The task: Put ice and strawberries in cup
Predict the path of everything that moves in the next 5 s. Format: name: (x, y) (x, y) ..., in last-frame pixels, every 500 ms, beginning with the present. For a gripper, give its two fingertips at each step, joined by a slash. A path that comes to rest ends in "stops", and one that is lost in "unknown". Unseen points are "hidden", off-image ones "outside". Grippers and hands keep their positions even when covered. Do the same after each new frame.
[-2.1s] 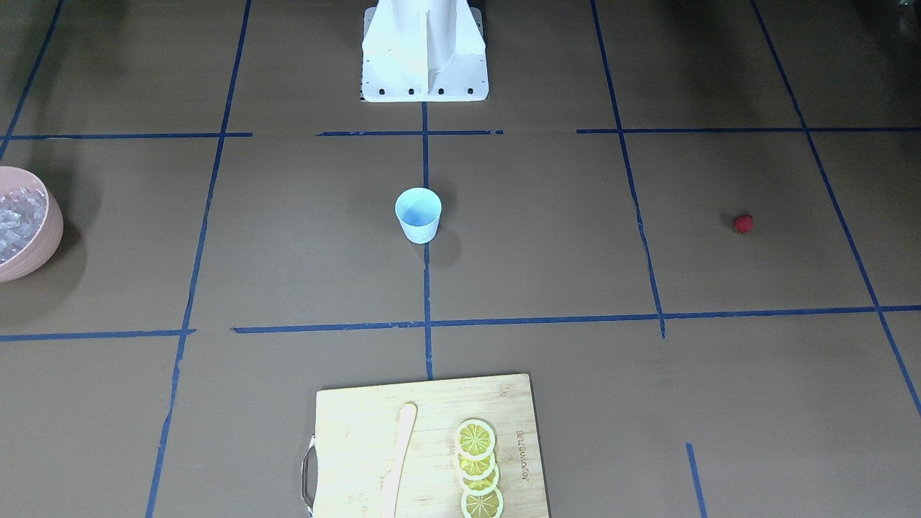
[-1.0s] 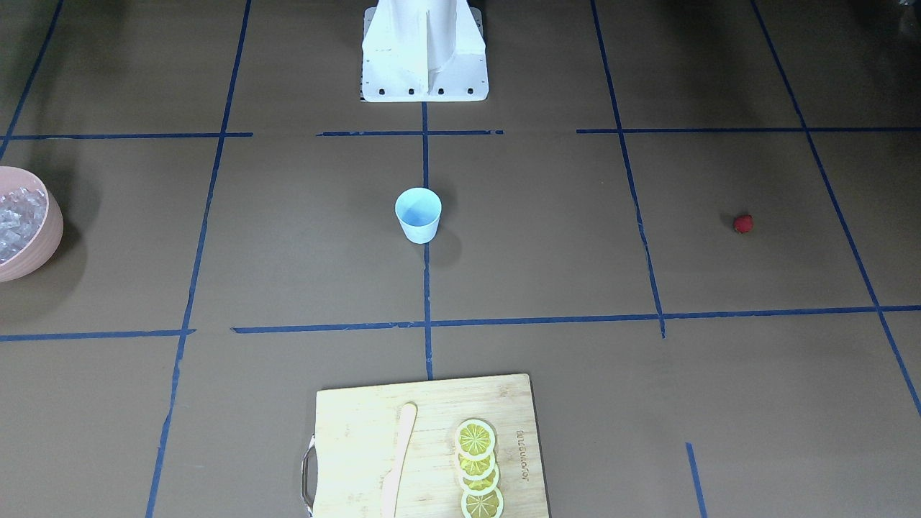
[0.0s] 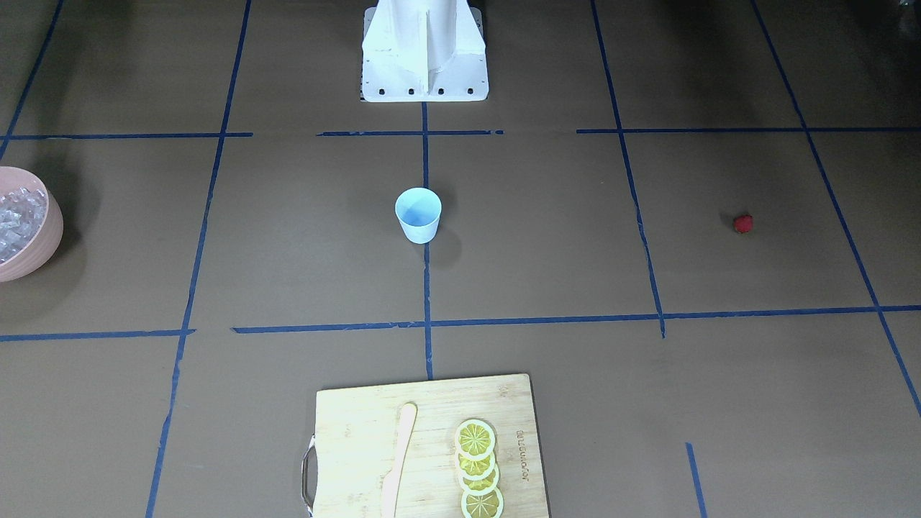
robot's right gripper: outside outside outside outside outside (20, 207)/outside (21, 212)/outside (28, 214)/outside (31, 217)/outside (32, 224)/outside (26, 233)/outside

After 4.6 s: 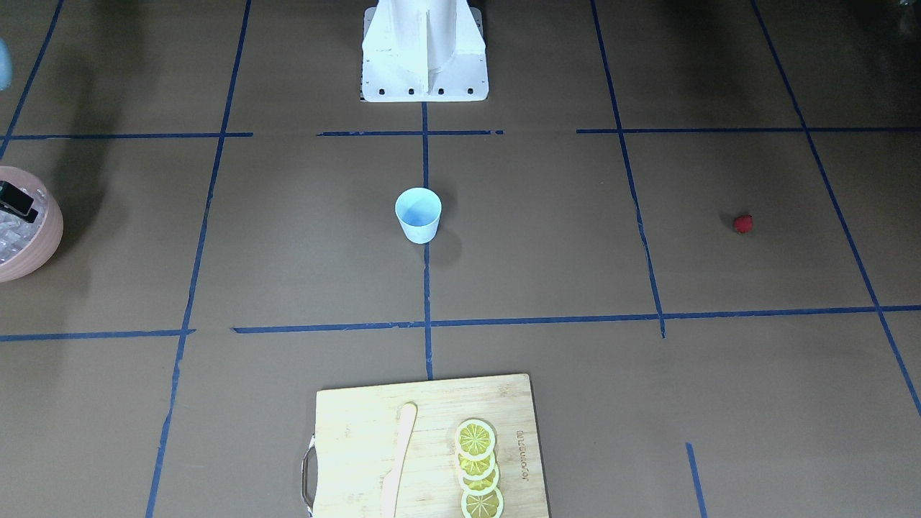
clear ice cube: (19, 224) (19, 224) (20, 222) (22, 214) (25, 205) (91, 198) (212, 191) (323, 195) (412, 202) (415, 210) (417, 219)
robot's left gripper: outside outside outside outside outside outside outside outside outside/(918, 108) stops
robot's right gripper: (31, 227)/outside (26, 234)/outside (22, 234)/outside (16, 232)/(4, 229) (21, 219)/(8, 217) (86, 207)/(74, 206) (259, 195)/(247, 193) (372, 187)/(361, 184) (411, 205)/(400, 202) (426, 210)/(414, 206) (434, 211)/(405, 203)

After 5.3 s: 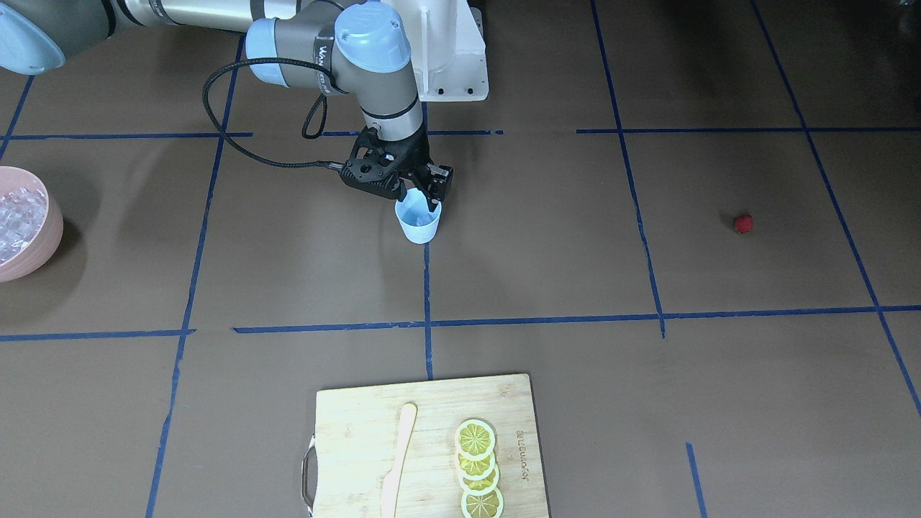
robot's right gripper: (434, 211)/(405, 203) (406, 203)/(373, 194) (291, 189)/(247, 177) (151, 195)/(93, 189) (23, 176)/outside outside outside outside outside outside outside

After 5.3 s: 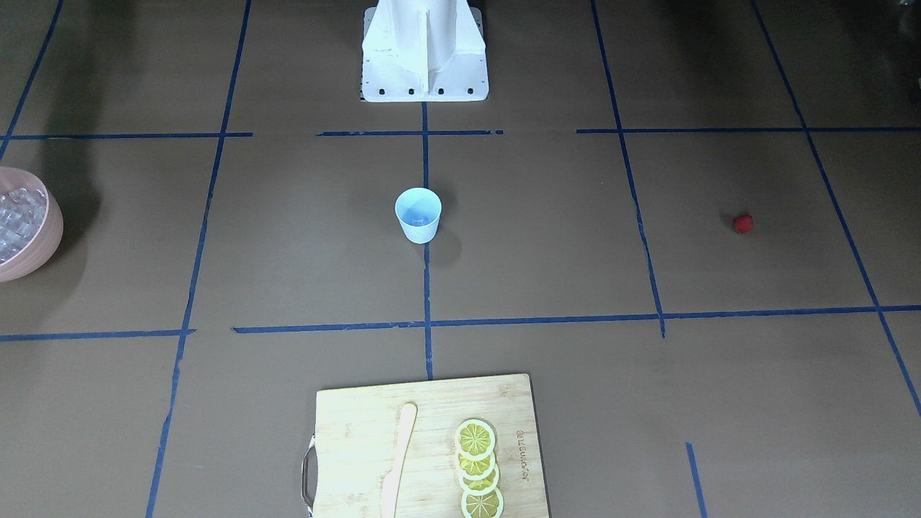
clear ice cube: hidden (6, 177) (86, 175) (220, 172) (347, 172) (414, 195) (417, 199) (417, 206) (416, 214) (416, 221) (416, 223)
robot's right gripper: outside outside (67, 183)/(53, 186) (214, 177)/(202, 179) (371, 175)/(359, 175) (427, 196)/(415, 195) (430, 205)/(417, 203) (435, 205)/(413, 202) (419, 202)/(386, 198) (318, 200)/(270, 194) (157, 211)/(100, 210)

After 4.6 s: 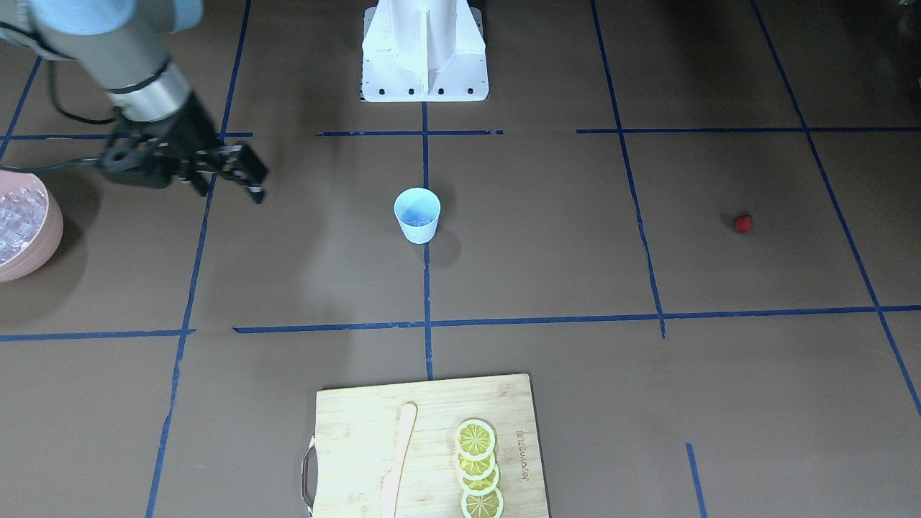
robot's right gripper: (287, 202)/(238, 196) (123, 212)/(65, 212) (24, 222)/outside (7, 231)/outside (6, 234)/outside (11, 236)/outside (9, 238)/outside (0, 240)/outside outside outside (136, 203)/(124, 203)

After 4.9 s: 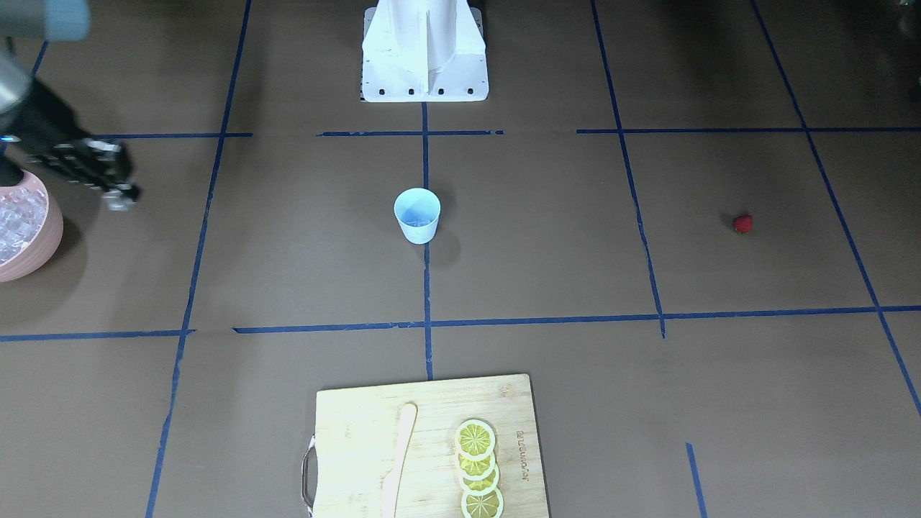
clear ice cube: (118, 199) (238, 191) (358, 183) (419, 183) (416, 192) (418, 204) (420, 216) stops
robot's left gripper: outside/(912, 98) outside/(912, 96) outside/(912, 95) outside/(912, 94) outside/(911, 95) outside/(911, 95) outside/(912, 95) outside/(912, 97) outside/(903, 106) (880, 158)/(827, 150) (831, 198)/(782, 191)
robot's right gripper: (86, 206)/(73, 206) (310, 189)/(299, 188) (422, 181)/(411, 180) (433, 191)/(422, 189) (431, 199)/(419, 197) (437, 200)/(412, 196) (420, 196)/(387, 191) (283, 189)/(234, 183) (110, 193)/(55, 194) outside outside

